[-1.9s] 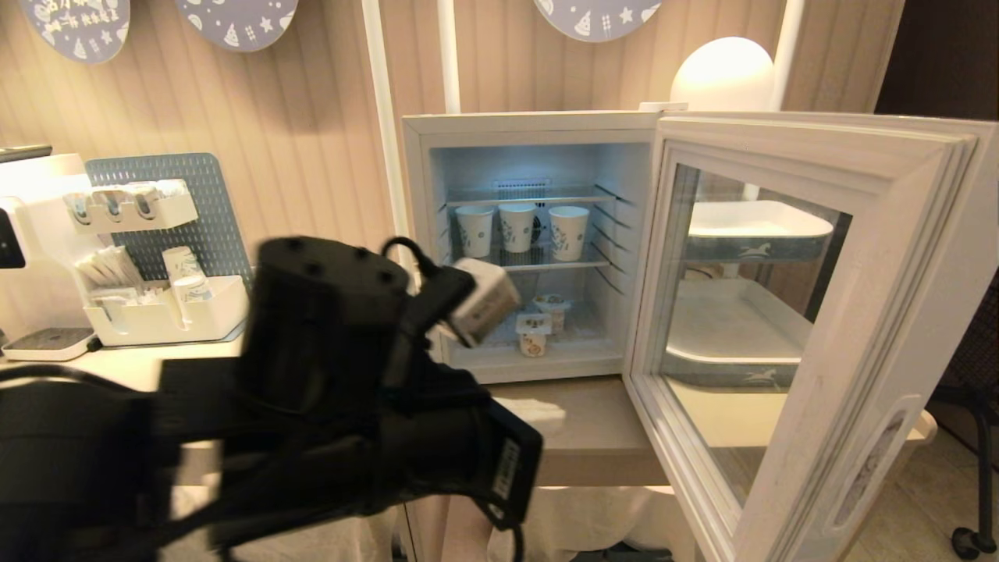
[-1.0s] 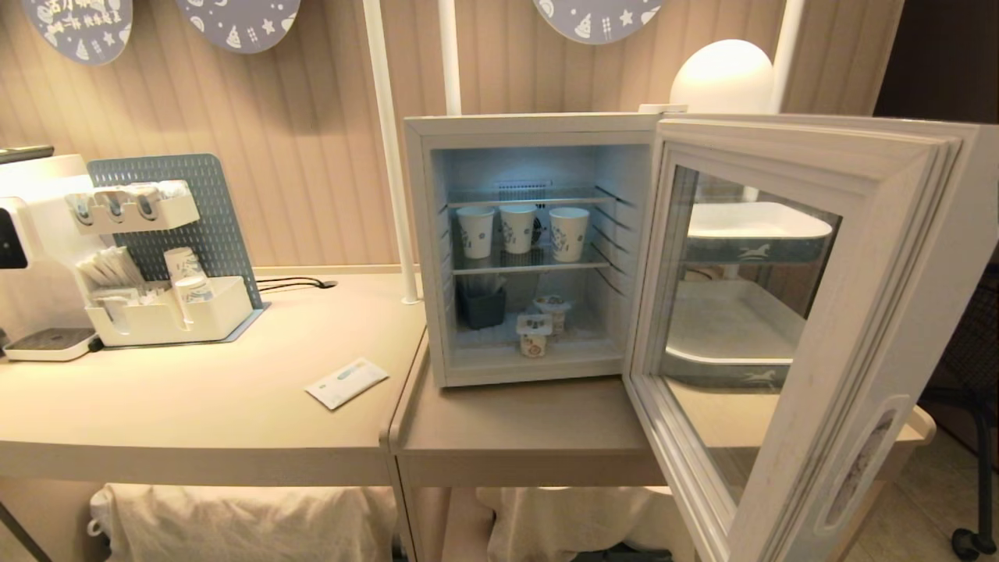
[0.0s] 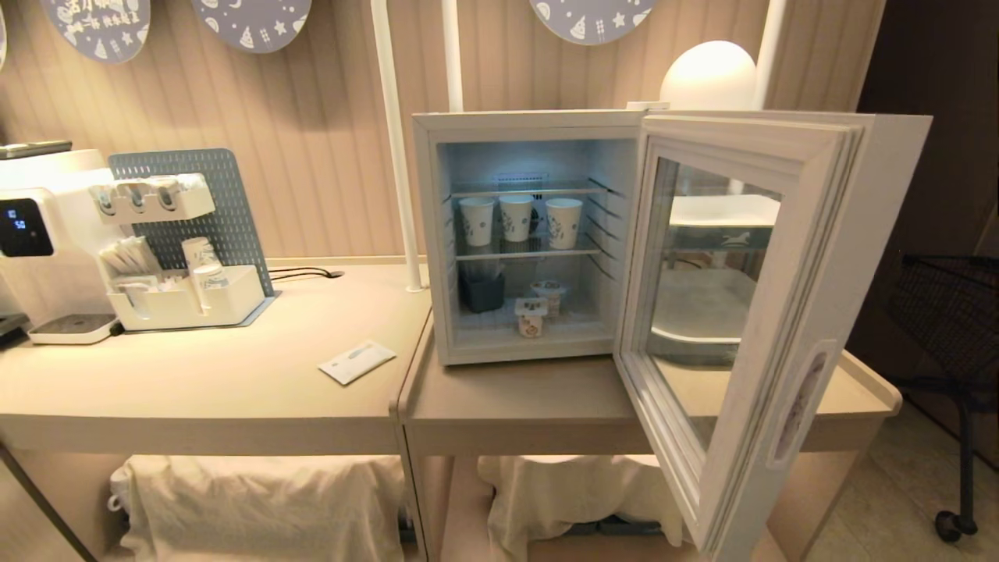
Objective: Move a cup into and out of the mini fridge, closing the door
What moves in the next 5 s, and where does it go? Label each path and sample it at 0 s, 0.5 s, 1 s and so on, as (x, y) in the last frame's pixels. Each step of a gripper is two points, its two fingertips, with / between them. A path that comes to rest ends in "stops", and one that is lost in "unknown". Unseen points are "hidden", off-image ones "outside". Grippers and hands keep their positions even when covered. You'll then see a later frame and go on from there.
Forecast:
white yogurt cup: (531, 317) (555, 312) (596, 310) (644, 309) (685, 312) (710, 328) (733, 345) (746, 370) (727, 378) stops
yogurt cup with orange-printed lid: (548, 298) (571, 295) (609, 292) (652, 292) (690, 296) (711, 310) (732, 324) (744, 344) (729, 350) stops
robot's right gripper: outside outside outside outside outside outside outside outside outside outside (901, 429)/(905, 429)

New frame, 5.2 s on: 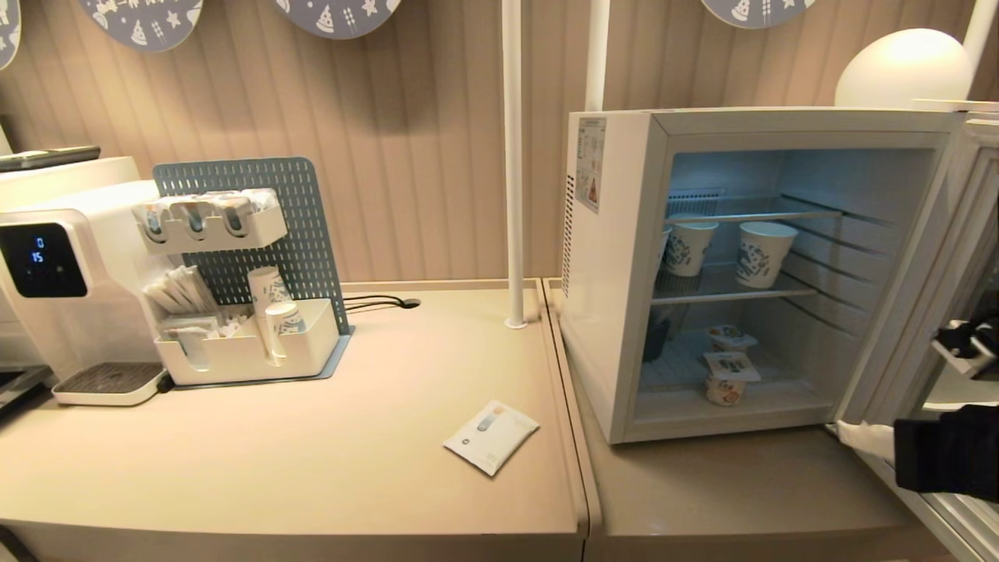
white yogurt cup: (727, 378) (727, 378) (727, 378) (727, 378) (728, 378) (740, 382) (786, 386) (850, 396) (903, 424) (938, 447) (896, 450)
yogurt cup with orange-printed lid: (729, 350) (729, 350) (729, 350) (729, 350) (729, 350) (729, 350) (729, 350) (728, 347) (726, 337) (726, 329) (737, 328)
robot's right gripper: (840, 431)/(867, 430) (758, 411)/(814, 410) (717, 407)/(782, 407) (694, 391)/(758, 391) (697, 381)/(751, 382) (717, 388)/(737, 388) (747, 388)/(769, 387) (818, 391)/(843, 389) (889, 446)/(912, 442) (882, 457)/(904, 452) (825, 459)/(845, 458)

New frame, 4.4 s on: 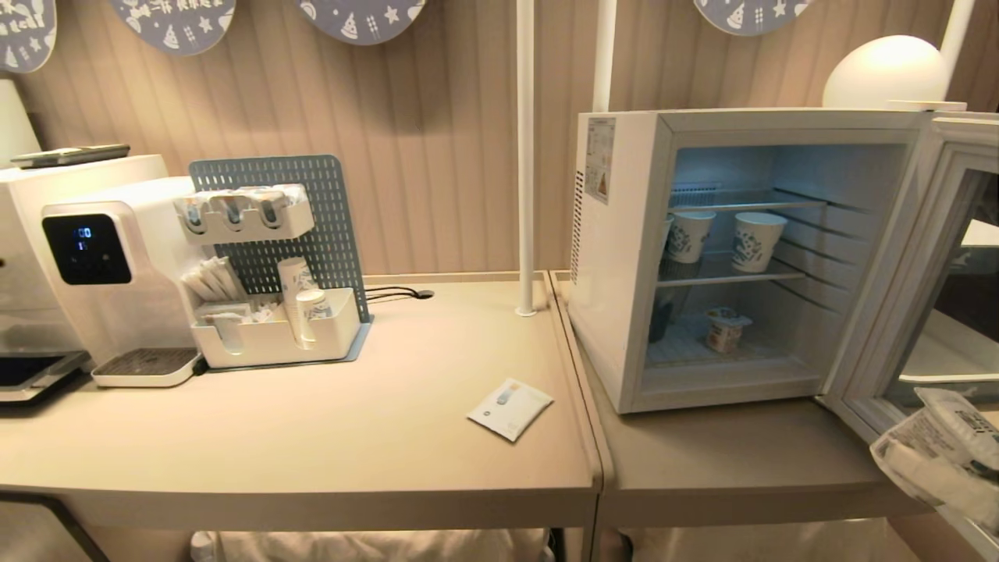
white yogurt cup: (946, 446) (904, 450) (862, 453) (828, 450) (758, 429) (683, 409) (648, 404) (626, 404) stops
yogurt cup with orange-printed lid: (724, 329) (735, 328) (745, 327) (768, 326) (781, 324) stops
robot's right gripper: (886, 454)/(908, 450) (837, 468)/(858, 466) (800, 462)/(821, 461) (786, 462)/(807, 461) (731, 443)/(754, 443) (631, 411)/(652, 409) (622, 401)/(639, 400) (611, 412)/(628, 409) (607, 414)/(624, 411) (608, 414)/(625, 411) (597, 412)/(632, 406)

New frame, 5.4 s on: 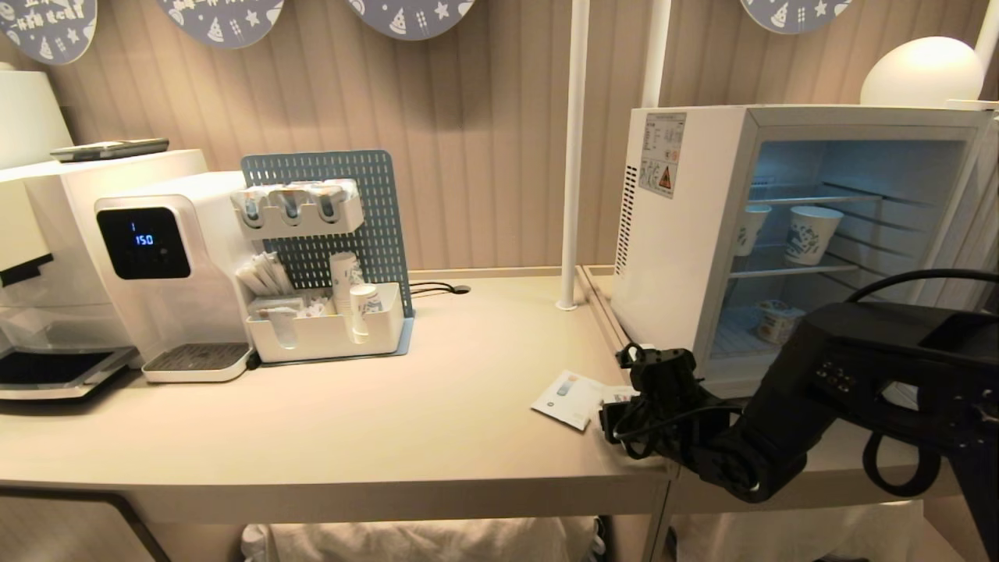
white yogurt cup: (624, 412) (624, 412) (624, 412) (624, 412) (624, 412) (624, 412) (610, 414) (569, 417) (521, 419) stops
yogurt cup with orange-printed lid: (777, 322) (777, 322) (777, 322) (775, 322) (774, 322) (774, 322) (764, 323) (733, 325) (694, 325) stops
robot's right gripper: (593, 411)/(641, 404) (629, 395)/(694, 388) (772, 428)/(864, 421) (841, 442)/(945, 457) (839, 452)/(941, 468) (848, 460)/(929, 472) (890, 474)/(893, 474) (891, 478)/(894, 479) (878, 483)/(880, 484) (781, 458)/(822, 464) (698, 402)/(755, 406)

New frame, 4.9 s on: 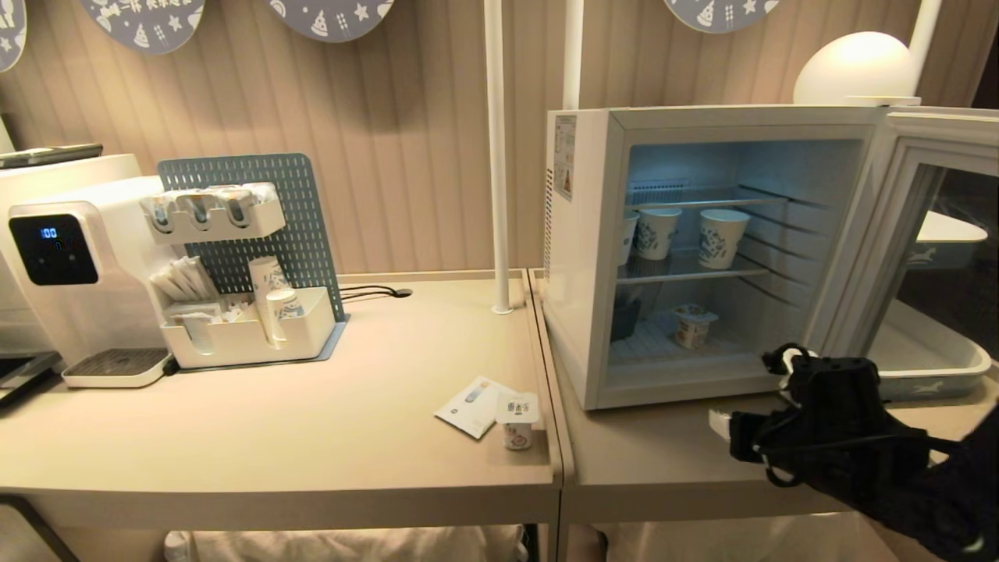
robot's right gripper: (713, 419)/(769, 424) (689, 375)/(750, 380) (690, 372)/(754, 375) (682, 356)/(744, 359) (677, 349)/(738, 351) (677, 344)/(738, 347) (671, 337)/(732, 339) (669, 330)/(728, 332) stops

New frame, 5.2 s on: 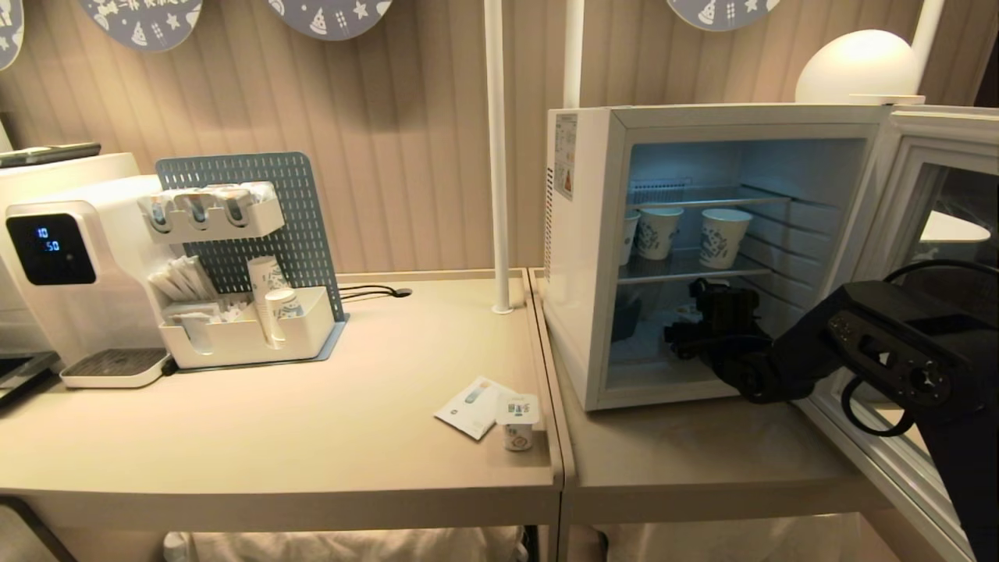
yogurt cup with orange-printed lid: (693, 326) (694, 326) (694, 325) (703, 327) (722, 334) (751, 348) (790, 367) (838, 398) (827, 414) (880, 422) (937, 425)
robot's right gripper: (667, 325)/(725, 327) (680, 325)/(709, 326) (686, 326)/(705, 327) (693, 332)/(714, 333) (710, 336)/(733, 337) (733, 346)/(757, 347) (765, 366)/(793, 368) (814, 394)/(846, 397) (796, 412)/(828, 413) (846, 420)/(887, 424) (905, 411)/(946, 417)

